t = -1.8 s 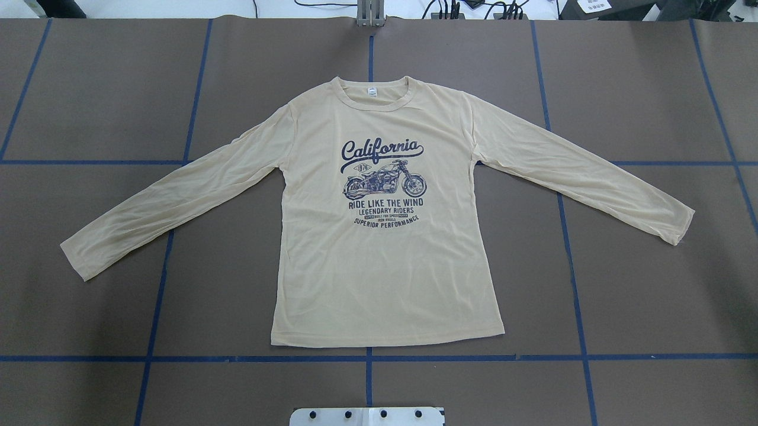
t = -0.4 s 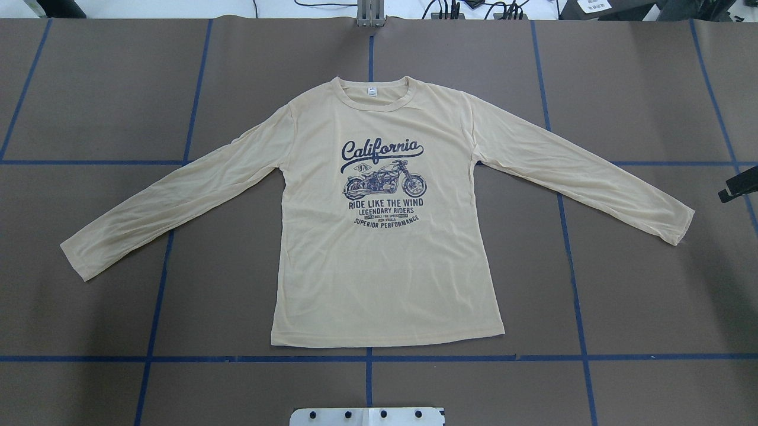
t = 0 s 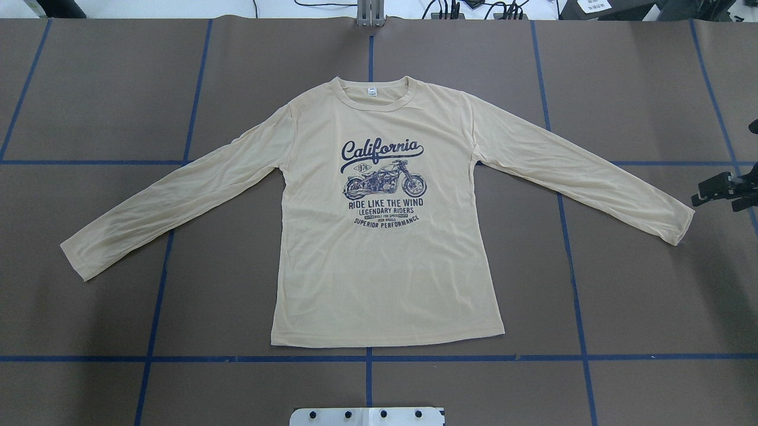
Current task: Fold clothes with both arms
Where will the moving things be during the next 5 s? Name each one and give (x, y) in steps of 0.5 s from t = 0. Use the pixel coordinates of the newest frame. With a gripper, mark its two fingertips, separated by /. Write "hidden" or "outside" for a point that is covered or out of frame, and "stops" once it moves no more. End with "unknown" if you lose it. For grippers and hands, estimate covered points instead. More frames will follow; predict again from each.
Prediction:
robot's right gripper: (695, 202)/(732, 207) (680, 201)/(714, 207) (671, 206)/(705, 211) (667, 207)/(696, 211) (671, 209)/(696, 212) (676, 208)/(701, 212) (683, 209)/(700, 211) (683, 209)/(699, 212) (689, 210)/(691, 210) (678, 176)/(678, 176) (606, 110)/(606, 110)

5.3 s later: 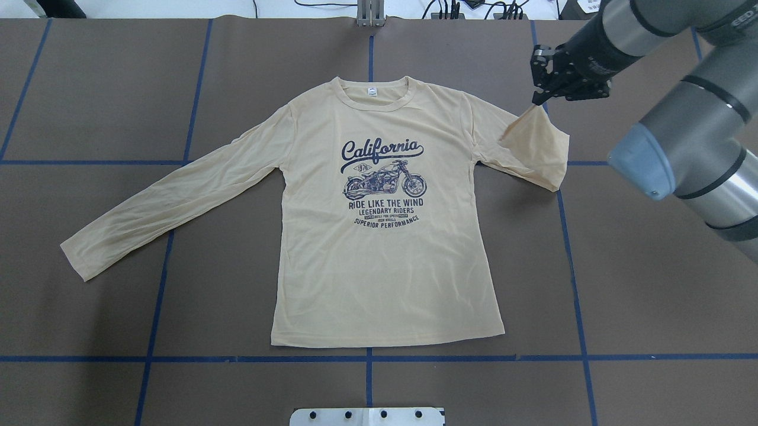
robot's left gripper: outside outside outside outside outside outside/(4, 191) (7, 208)/(44, 206) (30, 227)/(62, 226) (44, 231)/(70, 230) (56, 239)/(75, 239) (56, 242)/(74, 242)
robot's right gripper: (529, 100)/(529, 100) (395, 101)/(395, 101) (283, 126)/(284, 126) (249, 126)/(267, 131) (231, 106)/(281, 126) (350, 134)/(397, 156) (441, 152)/(485, 174) (472, 165)/(516, 185) stops

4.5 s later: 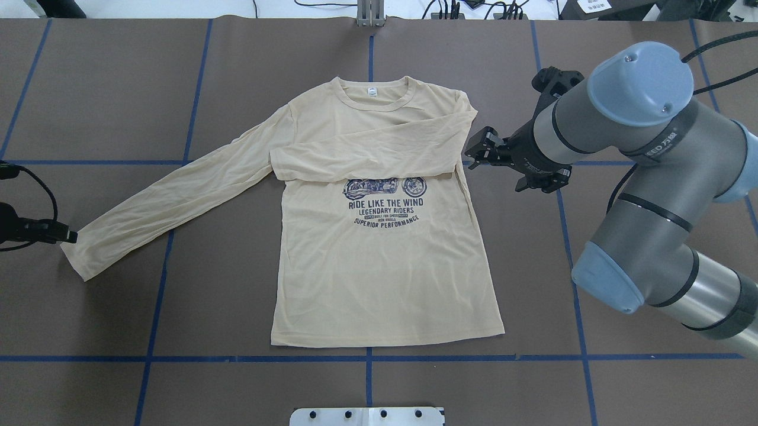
cream long-sleeve shirt: (349, 218) (349, 218) (349, 218) (349, 218) (349, 218) (352, 217) (363, 216) (375, 216) stops
robot's left gripper: (56, 239)/(75, 239) (56, 242)/(74, 242) (56, 243)/(73, 243) (57, 245)/(73, 245) (68, 245)/(68, 245) (89, 237)/(89, 237) (199, 176)/(199, 176) (316, 127)/(317, 127) (386, 104)/(386, 103) (411, 91)/(412, 91) (435, 87)/(435, 87)
robot's right gripper: (472, 166)/(515, 186) (472, 166)/(515, 186) (471, 165)/(514, 185) (471, 164)/(513, 184) (471, 164)/(514, 184) (478, 159)/(520, 179) (511, 153)/(554, 170) (574, 148)/(619, 160) (603, 147)/(648, 157) stops

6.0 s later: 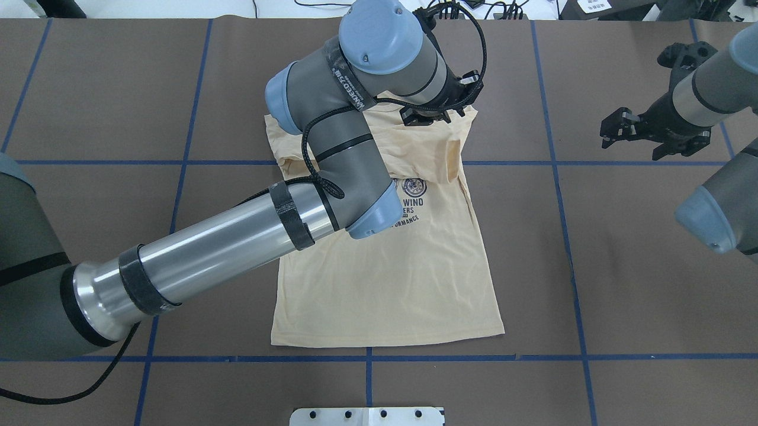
robot's left gripper: (452, 116)/(457, 113) (430, 123)/(472, 103) (365, 147)/(406, 126) (326, 150)/(365, 131) (319, 151)/(358, 132) stops
robot's right gripper: (605, 145)/(651, 155) (594, 144)/(641, 156) (519, 184)/(560, 205) (478, 272)/(514, 298) (483, 311)/(517, 336) (483, 314)/(514, 338) (484, 315)/(515, 338) (485, 317)/(514, 338) (488, 319)/(512, 337) (494, 324)/(505, 332) (493, 324)/(505, 333)

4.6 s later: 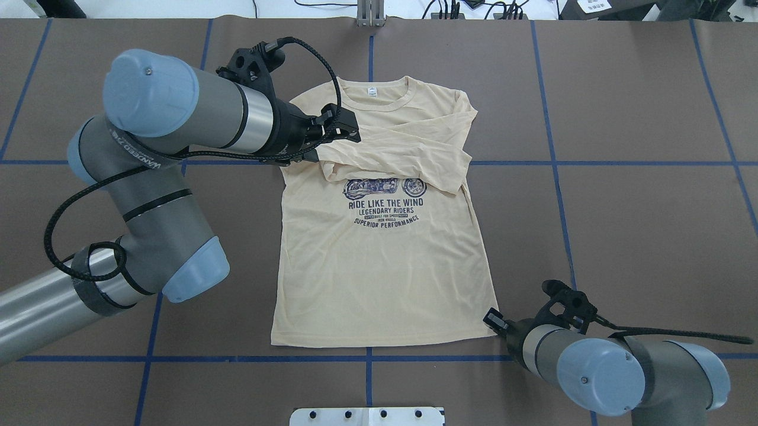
cream long-sleeve shirt: (381, 217) (381, 217) (381, 217) (381, 217) (386, 226) (389, 233) stops
robot's left gripper: (318, 155)/(357, 136) (319, 155)/(357, 137) (319, 155)/(357, 137) (315, 160)/(352, 142) (301, 227)/(341, 203) (277, 296)/(312, 277) (258, 334)/(299, 309) (263, 359)/(301, 335) (269, 365)/(296, 349) (270, 366)/(295, 352) (273, 366)/(293, 355)
robot's right gripper: (494, 324)/(505, 332) (492, 324)/(505, 334) (496, 328)/(500, 331) (498, 330)/(499, 330) (511, 346)/(511, 346) (511, 361)/(512, 362) stops

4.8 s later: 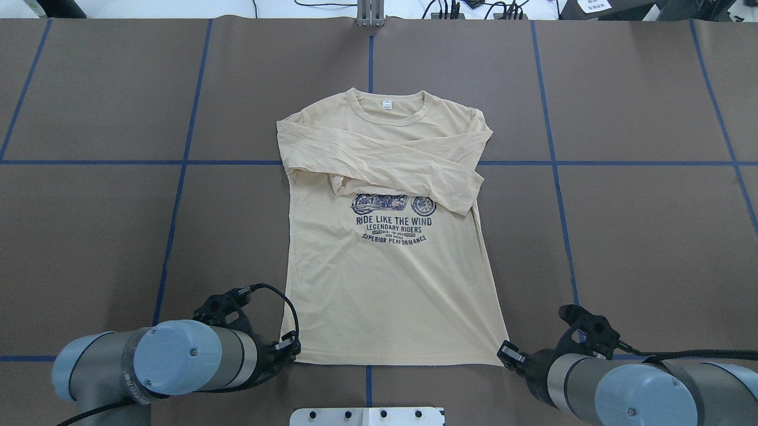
cream long-sleeve shirt: (390, 234) (390, 234) (390, 235) (391, 246) (391, 242) (388, 199) (387, 187) (387, 179) stops
robot's left gripper: (272, 366)/(294, 354) (284, 360)/(284, 359) (286, 357)/(286, 357) (276, 371)/(276, 371) (277, 343)/(277, 343) (264, 226)/(264, 226) (263, 182)/(263, 182) (270, 146)/(270, 146) (261, 129)/(261, 129) (261, 132)/(261, 132) (256, 136)/(256, 136)
robot's right gripper: (510, 362)/(510, 362) (509, 362)/(510, 362) (508, 358)/(508, 359) (522, 368)/(523, 368) (522, 328)/(523, 329) (496, 208)/(496, 209) (510, 142)/(510, 143) (497, 101)/(497, 102) (498, 96)/(499, 97) (517, 121)/(517, 121) (523, 134)/(524, 135)

